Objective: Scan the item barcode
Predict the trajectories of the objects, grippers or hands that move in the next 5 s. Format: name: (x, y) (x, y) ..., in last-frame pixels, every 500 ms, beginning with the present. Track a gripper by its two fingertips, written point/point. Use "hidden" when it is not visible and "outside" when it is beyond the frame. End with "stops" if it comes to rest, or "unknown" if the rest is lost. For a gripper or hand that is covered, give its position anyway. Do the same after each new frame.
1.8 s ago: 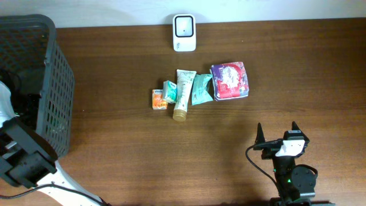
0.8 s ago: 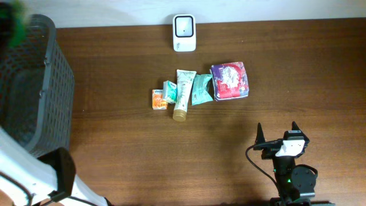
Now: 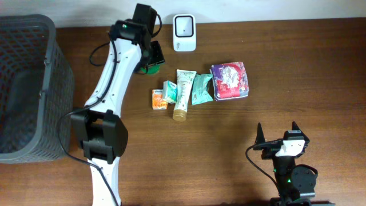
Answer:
green-lidded jar: (150, 66) (153, 79) stops
red and purple packet: (229, 81) (229, 81) (229, 81) (229, 81) (229, 81) (229, 81) (229, 81) (229, 80) (228, 80) (230, 78) (234, 75)
robot's left gripper: (141, 66)/(157, 61) (138, 76)/(163, 68) (83, 50)/(114, 33) (69, 50)/(100, 34) stops
robot's right gripper: (261, 125)/(291, 123) (261, 125)/(291, 123) (261, 125)/(291, 123) (261, 125)/(291, 123) (261, 125)/(291, 123) (257, 134)/(291, 116) (238, 83)/(263, 76) (240, 83)/(256, 88) (245, 87)/(245, 87) (237, 76)/(249, 79) (244, 79)/(244, 79)

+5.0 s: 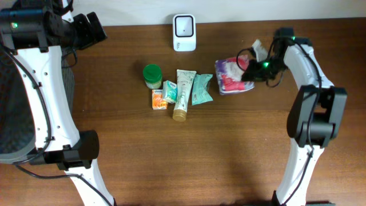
red and purple packet: (234, 75) (235, 76) (236, 78) (237, 79) (235, 77) (232, 75) (243, 78) (252, 82) (244, 81) (190, 22) (213, 21)
robot's right gripper: (244, 79)/(244, 79) (271, 79)/(272, 79) (221, 60)/(246, 57) (228, 78)/(250, 75) (222, 94)/(238, 88) (226, 74)/(226, 74) (256, 83)/(263, 92) (263, 76)/(281, 87) (252, 86)/(252, 87) (199, 28)/(199, 28) (200, 34)/(200, 34)

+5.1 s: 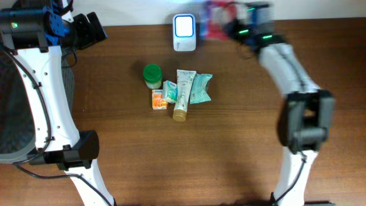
red and purple packet: (217, 21) (363, 86) (364, 90) (364, 90) (364, 90) (364, 90) (364, 90) (364, 90) (364, 90) (364, 90) hidden
teal wipes pouch: (200, 88) (200, 88) (200, 88) (200, 88) (208, 89) (215, 88) (223, 89) (225, 87) (196, 13) (197, 17) (339, 69)
robot's right gripper: (235, 26)/(235, 26) outside (260, 47)/(274, 61) (197, 87)/(217, 88) (207, 83)/(207, 83) (232, 85)/(237, 84) (223, 74)/(241, 69) (226, 88)/(228, 88) (194, 10)/(195, 10) (207, 20)/(208, 20) (329, 60)/(356, 69)

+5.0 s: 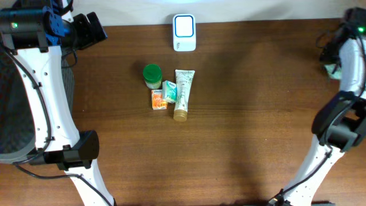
teal wipes pouch: (339, 69) (347, 70) (347, 70) (347, 70) (347, 70) (347, 70) (347, 70) hidden (348, 65) stops
white tube with gold cap: (183, 95) (183, 95) (183, 95) (185, 95) (190, 24) (184, 26) (293, 46) (344, 83) (344, 94) stops
small teal tissue pack: (169, 92) (169, 92) (169, 92) (169, 92) (169, 92) (169, 92) (169, 92) (169, 92) (169, 92) (169, 92) (180, 90)
robot's right gripper: (329, 60)/(356, 69) (230, 60)/(249, 69) (176, 89)/(196, 88) (184, 97)/(186, 97) (188, 21)/(188, 21) (185, 29)/(185, 29) (317, 53)/(317, 53) (348, 83)/(354, 84) (248, 51)/(267, 51) (165, 87)/(182, 82) (164, 94)/(171, 93)

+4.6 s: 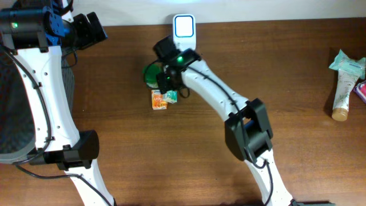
small teal tissue pack: (169, 92) (183, 90) (197, 88) (208, 87) (206, 85) (200, 69) (209, 57) hidden (330, 76) (325, 78) (325, 78)
robot's right gripper: (162, 89)/(178, 85) (167, 94)/(169, 94) (202, 88)/(206, 89) (219, 79)/(230, 82) (207, 90)/(207, 90) (200, 72)/(200, 72) (211, 32)/(211, 32) (195, 22)/(195, 22) (329, 58)/(335, 59) (270, 52)/(288, 63) (163, 67)/(185, 60)

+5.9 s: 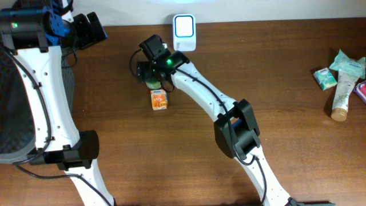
green-lidded jar: (153, 76) (158, 76) (206, 74) (206, 74) (206, 73) (206, 76) (206, 81) (206, 82) (206, 83) stops
robot's right gripper: (140, 75)/(165, 75) (151, 76)/(167, 71) (200, 75)/(223, 66) (200, 58)/(222, 71) (200, 66)/(215, 75) (199, 86)/(218, 72) (193, 71)/(216, 80) (196, 80)/(214, 75) (190, 76)/(214, 83) (198, 75)/(213, 77) (196, 88)/(214, 74)

